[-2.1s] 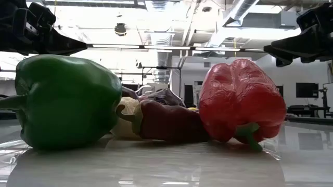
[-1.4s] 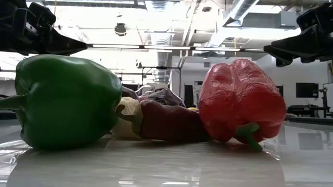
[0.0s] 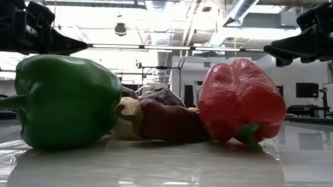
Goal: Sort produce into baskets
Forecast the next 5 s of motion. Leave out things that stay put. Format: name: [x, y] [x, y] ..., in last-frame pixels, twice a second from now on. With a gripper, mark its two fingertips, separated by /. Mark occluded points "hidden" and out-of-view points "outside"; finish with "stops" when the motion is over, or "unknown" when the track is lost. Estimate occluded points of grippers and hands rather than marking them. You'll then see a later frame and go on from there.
robot's left gripper: [87, 46]/[87, 46] [90, 43]/[90, 43] [90, 44]/[90, 44] [89, 50]/[89, 50] [89, 50]/[89, 50] [86, 27]/[86, 27] [83, 12]/[83, 12] [93, 17]/[95, 8] [97, 9]/outside [94, 20]/[94, 8] [94, 20]/[95, 8]
robot's right gripper: [271, 48]/[264, 52] [271, 48]/[264, 52] [271, 48]/[264, 52] [271, 48]/[264, 52] [268, 48]/[262, 52] [266, 10]/[262, 20] [281, 4]/[277, 14] [253, 15]/[252, 23] [214, 15]/[216, 22] [215, 51]/[216, 64] [224, 92]/[214, 97]

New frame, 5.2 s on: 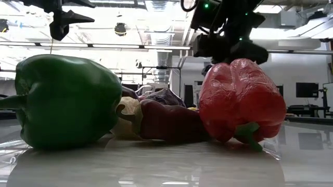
dark red chili pepper: hidden hidden hidden [198, 66] [221, 58] hidden hidden hidden hidden hidden hidden
robot's left gripper: [95, 21]/[96, 10] [96, 23]/[97, 11] [96, 22]/[96, 10] [94, 7]/outside [96, 0]/outside [99, 6]/outside [103, 11]/outside [102, 5]/outside [94, 9]/outside [94, 8]/outside [93, 15]/[92, 5]
robot's right gripper: [221, 101]/[210, 103] [222, 121]/[209, 120] [228, 119]/[223, 118] [210, 70]/[208, 71] [226, 61]/[230, 60] [231, 69]/[236, 67] [196, 52]/[202, 56] [183, 65]/[193, 71] [191, 59]/[202, 69] [195, 52]/[203, 68] [199, 89]/[208, 102]

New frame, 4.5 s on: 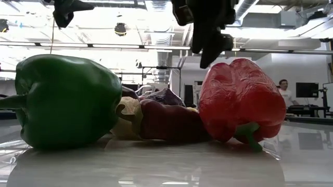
robot's left gripper: [94, 8]/outside [93, 15]/[92, 5] [93, 18]/[93, 8] [93, 16]/[93, 6] [95, 5]/outside [96, 2]/outside outside outside outside [92, 2]/outside [92, 2]/outside
robot's right gripper: [195, 52]/[203, 68] [199, 89]/[208, 102] [206, 128]/[208, 128] [209, 121]/[211, 121] [214, 65]/[219, 67] [220, 68]/[226, 67] [221, 73]/[230, 71] [184, 52]/[196, 60] [188, 81]/[204, 88] [180, 105]/[196, 110] [186, 116]/[199, 118]

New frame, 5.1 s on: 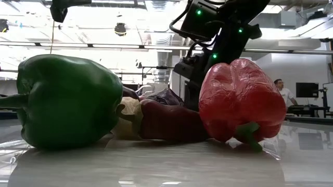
yellow pepper: hidden [207, 83] [223, 69] [235, 57] hidden hidden hidden hidden hidden hidden hidden
robot's left gripper: [92, 2]/outside outside outside outside outside outside outside outside outside [110, 2]/outside [111, 3]/outside
robot's right gripper: [190, 117]/[199, 119] [205, 76]/[213, 78] [226, 54]/[234, 56] [232, 58]/[238, 60] [226, 68]/[232, 70] [224, 75]/[232, 77] [221, 75]/[233, 81] [208, 60]/[219, 70] [190, 41]/[199, 53] [190, 41]/[198, 53] [188, 26]/[191, 40]

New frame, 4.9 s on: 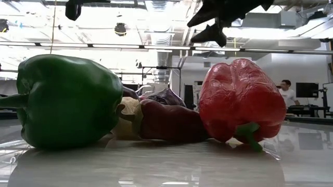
robot's left gripper: [111, 2]/outside outside outside outside [120, 6]/outside [122, 7]/outside [121, 4]/outside [121, 4]/outside outside [120, 4]/outside [109, 14]/[111, 5]
robot's right gripper: [187, 26]/[191, 41] [182, 48]/[184, 62] [187, 60]/[192, 76] [193, 57]/[199, 73] [186, 68]/[189, 81] [153, 67]/[158, 78] [149, 96]/[151, 101] [152, 102]/[151, 102] [157, 99]/[158, 99] [147, 70]/[151, 76] [146, 70]/[157, 79]

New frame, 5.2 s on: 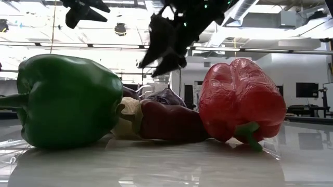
red tomato: hidden hidden hidden [140, 60] [138, 45] [137, 49] [135, 52] hidden hidden hidden hidden
robot's left gripper: [107, 21]/[110, 13] [108, 22]/[111, 15] [108, 22]/[111, 15] [108, 22]/[111, 14] [108, 20]/[111, 11] [107, 12]/[109, 3] [107, 12]/[109, 3] [104, 20]/[107, 12] stops
robot's right gripper: [142, 68]/[153, 77] [150, 102]/[158, 104] [154, 103]/[160, 104] [133, 36]/[144, 52] [133, 29]/[142, 45] [134, 36]/[144, 45] [129, 46]/[143, 58] [159, 61]/[172, 70] [174, 102]/[190, 108] [175, 112]/[189, 115] [180, 113]/[184, 113]

